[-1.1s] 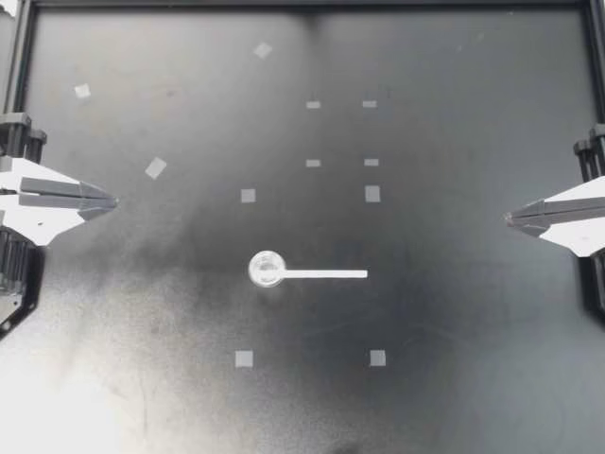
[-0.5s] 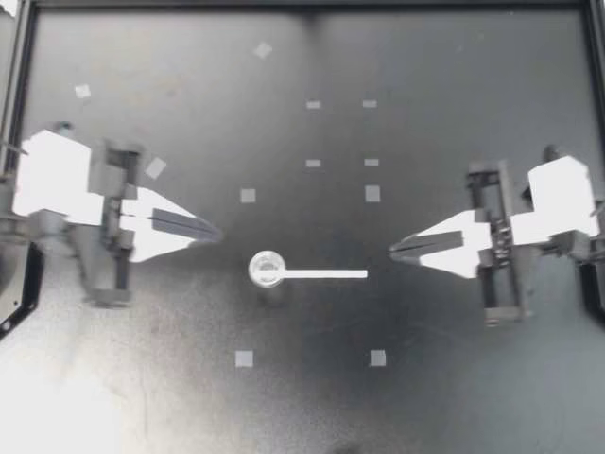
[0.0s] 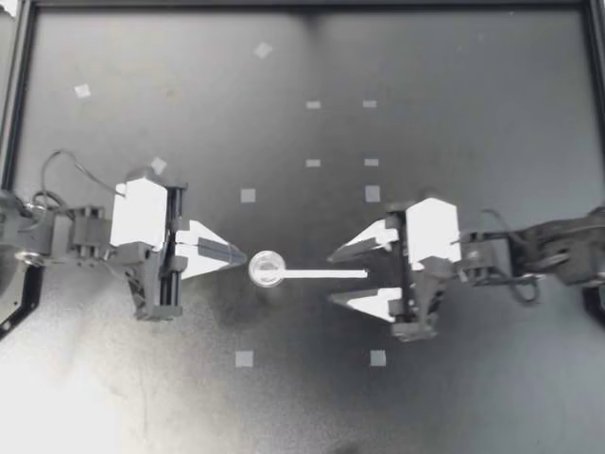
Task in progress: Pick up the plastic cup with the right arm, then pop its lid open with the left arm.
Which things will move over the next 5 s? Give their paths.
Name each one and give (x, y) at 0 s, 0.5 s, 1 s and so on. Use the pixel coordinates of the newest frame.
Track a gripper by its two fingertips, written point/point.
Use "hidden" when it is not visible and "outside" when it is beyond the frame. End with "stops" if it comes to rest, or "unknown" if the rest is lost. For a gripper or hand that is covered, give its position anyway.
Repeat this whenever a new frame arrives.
clear plastic cup: (268, 270) (268, 270) (268, 270) (266, 269) (264, 269) (262, 268) (262, 266) (295, 266) (303, 269) (281, 264) (280, 255)
clear plastic lid: (267, 269) (267, 269) (267, 269) (264, 268) (256, 267) (252, 265) (252, 264) (286, 265) (296, 269) (275, 264) (277, 255)
robot's left gripper: (234, 254)/(234, 254) (240, 255)/(240, 255) (248, 256)/(248, 256) (250, 257)/(250, 257) (246, 258)/(246, 258) (243, 259)/(243, 259) (243, 259)/(243, 259) (246, 251)/(246, 251) (221, 228)/(218, 245) (242, 251)/(234, 266) (247, 254)/(236, 270)
robot's right gripper: (340, 303)/(339, 248) (309, 295)/(312, 244) (293, 289)/(298, 240) (275, 297)/(278, 248) (275, 299)/(278, 250) (277, 299)/(280, 250) (271, 291)/(274, 257) (294, 284)/(294, 262) (326, 286)/(322, 259) (288, 277)/(285, 250) (289, 267)/(286, 241)

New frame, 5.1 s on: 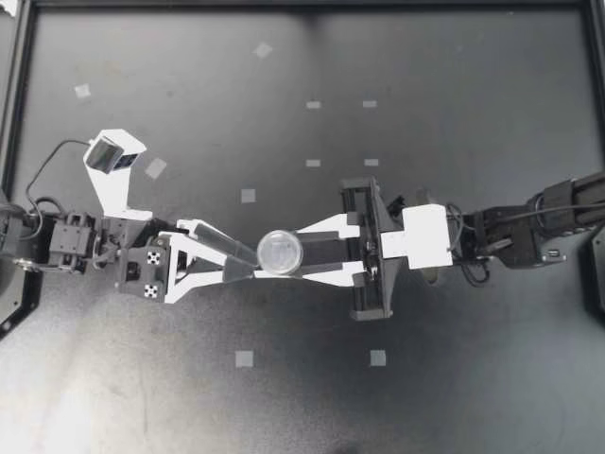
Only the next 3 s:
clear plastic cup: (282, 253) (301, 254) (317, 258) stops
clear plastic lid: (279, 253) (223, 287) (209, 296) stops
robot's left gripper: (246, 255)/(235, 270) (237, 250)/(222, 275) (231, 231)/(222, 293) (235, 232)/(226, 293) stops
robot's right gripper: (289, 268)/(287, 242) (310, 274)/(307, 250) (329, 277)/(323, 250) (330, 283)/(324, 256) stops

